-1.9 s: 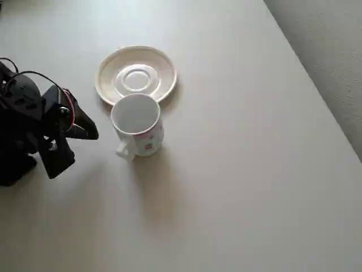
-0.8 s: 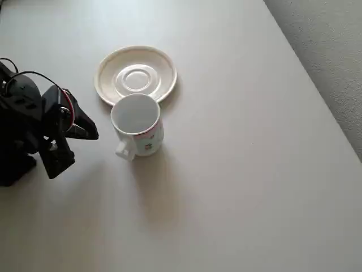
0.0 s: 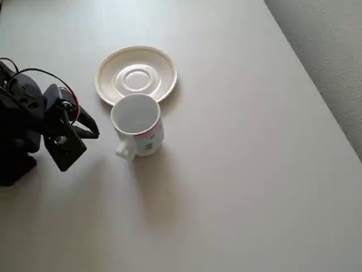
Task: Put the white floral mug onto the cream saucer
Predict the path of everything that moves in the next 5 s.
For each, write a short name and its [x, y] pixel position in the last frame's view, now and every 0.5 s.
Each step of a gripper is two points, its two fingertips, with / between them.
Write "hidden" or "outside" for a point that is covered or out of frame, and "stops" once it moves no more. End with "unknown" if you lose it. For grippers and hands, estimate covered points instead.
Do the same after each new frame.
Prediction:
white floral mug: [137, 126] [137, 126] [137, 126] [137, 126] [137, 126] [120, 97] [116, 66] [123, 54] [128, 55] [128, 57] [128, 59]
black robot gripper: [97, 138]/[99, 134] [110, 127]/[112, 124] [122, 116]/[124, 113] [120, 140]/[136, 130] [122, 138]/[129, 132] [104, 105]/[109, 100] [103, 73]/[107, 68] [111, 64]/[115, 59] [116, 69]/[121, 60] [116, 76]/[123, 61] [117, 84]/[125, 62]

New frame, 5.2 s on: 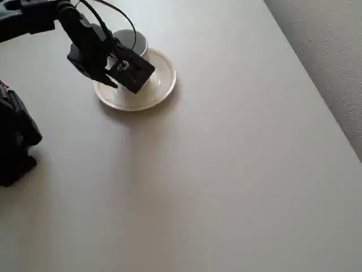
black robot gripper: [117, 87]/[126, 62] [99, 73]/[107, 62] [98, 116]/[99, 113] [100, 138]/[101, 135] stops

